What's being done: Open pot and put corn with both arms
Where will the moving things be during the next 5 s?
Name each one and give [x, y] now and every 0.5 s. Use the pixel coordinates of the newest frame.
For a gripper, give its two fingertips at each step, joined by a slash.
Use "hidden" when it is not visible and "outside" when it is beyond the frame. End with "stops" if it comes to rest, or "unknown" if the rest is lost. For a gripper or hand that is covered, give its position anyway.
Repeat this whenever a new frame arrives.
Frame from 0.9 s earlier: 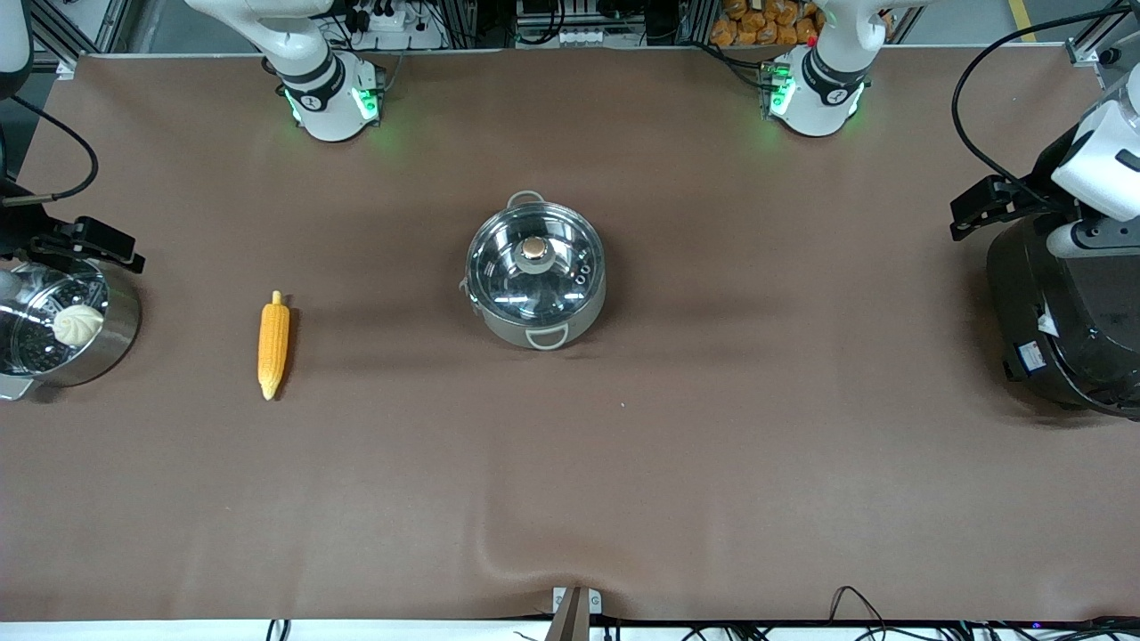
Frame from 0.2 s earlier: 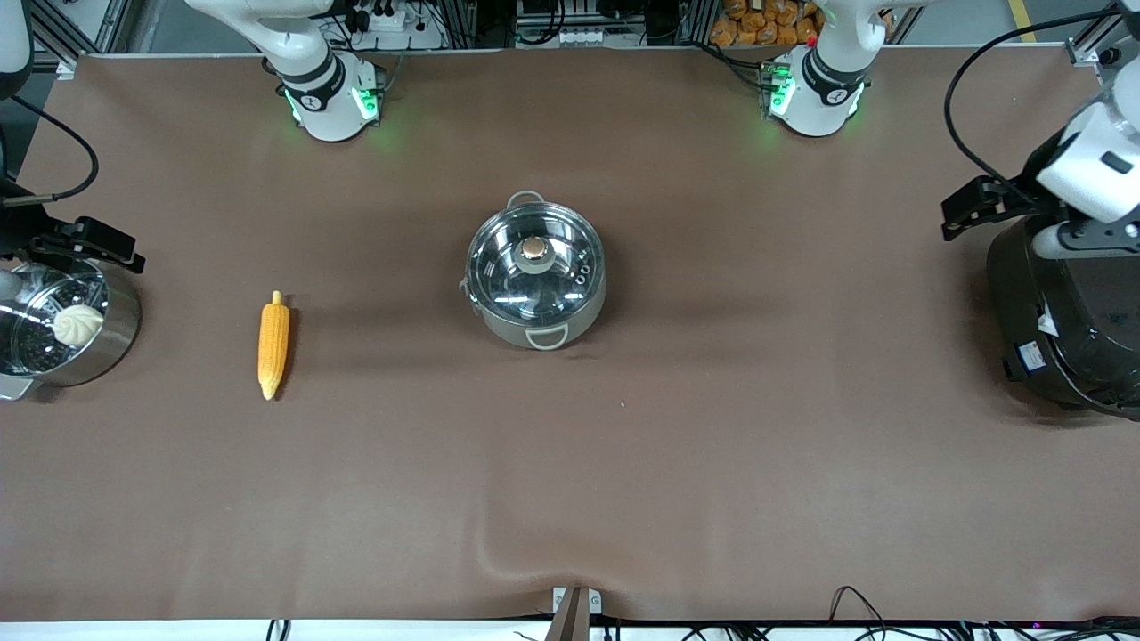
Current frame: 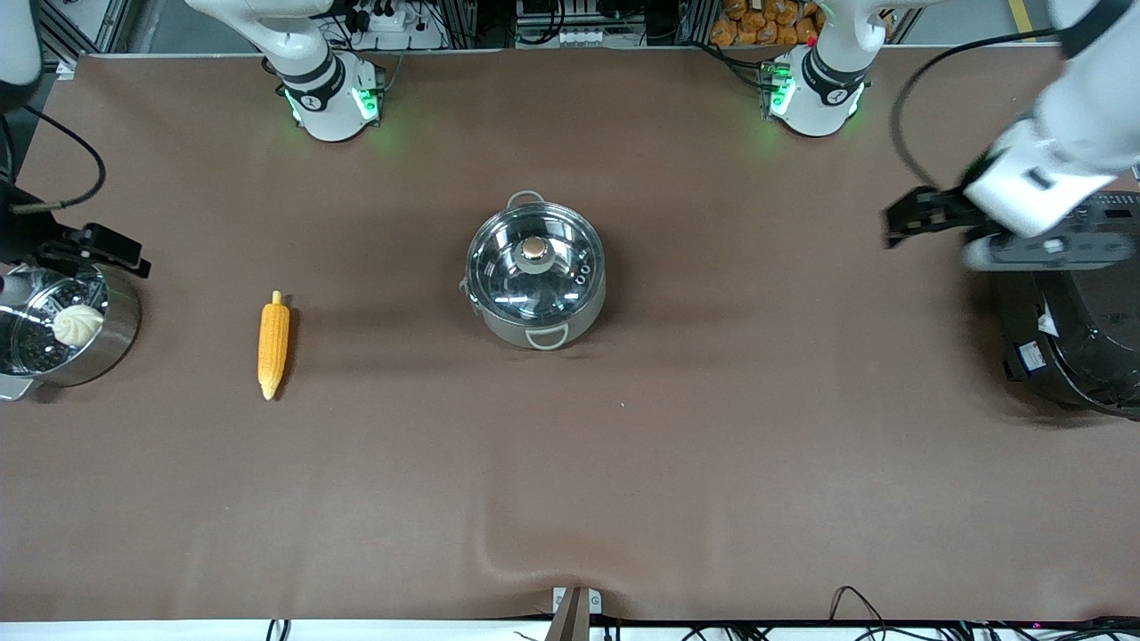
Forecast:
yellow corn cob: [273, 345] [273, 345] [273, 345] [273, 345] [273, 345] [267, 344] [259, 343] [251, 341] [237, 335] [235, 324] [286, 300]
glass pot lid with knob: [534, 260] [534, 260] [534, 260] [534, 260] [534, 260] [534, 260] [534, 260] [534, 260] [538, 259] [572, 265] [686, 298]
robot's left gripper: [897, 242]/[969, 242] [669, 240]/[732, 230] [539, 253]/[593, 237] [518, 258]/[568, 241] [513, 263]/[558, 249] [513, 260]/[550, 248] [510, 254]/[544, 242] [513, 257]/[547, 245] [519, 257]/[544, 247] [546, 253]/[572, 241] [672, 290]/[702, 275]
robot's right gripper: [78, 271]/[144, 271] [130, 315]/[189, 316] [191, 349]/[243, 349] [231, 352]/[278, 349] [243, 356]/[288, 350] [243, 353]/[287, 345] [262, 350]/[282, 346] [257, 346]/[275, 343] [233, 343]/[252, 339] [231, 329]/[251, 327] [284, 304]/[305, 304]

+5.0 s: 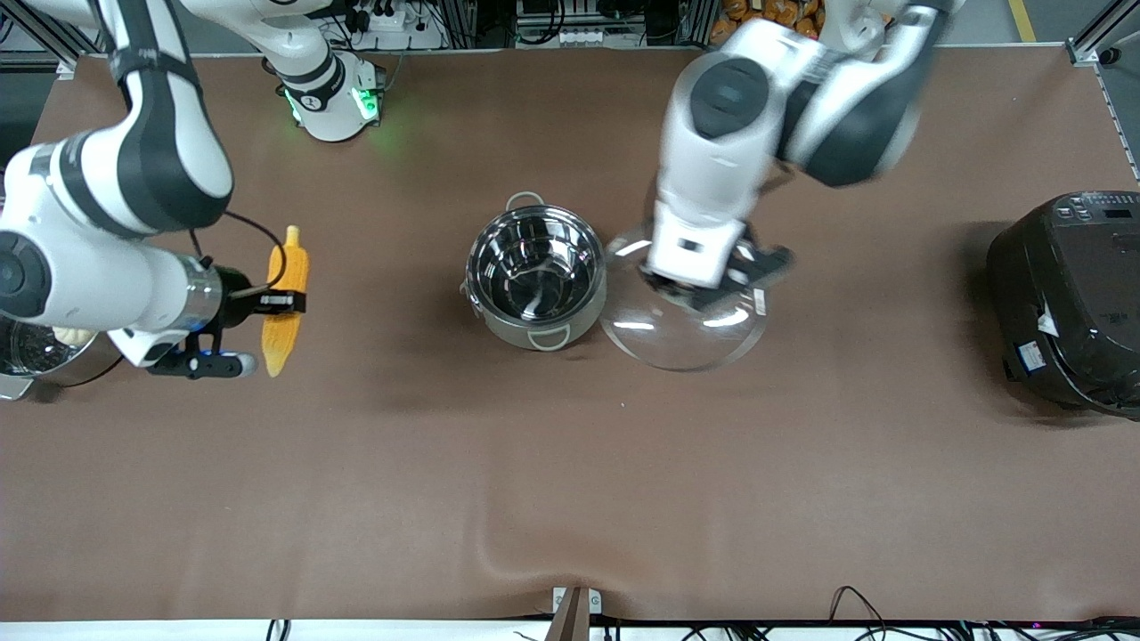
yellow corn cob: [285, 301] [396, 260] [487, 248] [506, 255] [522, 263] [539, 270] stops
glass pot lid with knob: [684, 297] [809, 340] [835, 331] [830, 329] [825, 327] stops
robot's left gripper: [669, 289]/[699, 274] [800, 339]/[828, 328] [834, 330]/[858, 323] [819, 320]/[842, 313] [818, 330]/[853, 321] [896, 350]/[951, 339] [913, 344]/[973, 333] [945, 338]/[1010, 326] [975, 298]/[1044, 284] [968, 259]/[1038, 249] [973, 250]/[1046, 243]
robot's right gripper: [283, 304]/[304, 304] [393, 264]/[415, 268] [479, 252]/[501, 257] [516, 250]/[536, 255] [531, 248]/[551, 252] [530, 257]/[553, 262] [516, 261]/[564, 273] [437, 279]/[490, 295] [253, 273]/[313, 283] [105, 282]/[170, 282] [56, 278]/[123, 278]

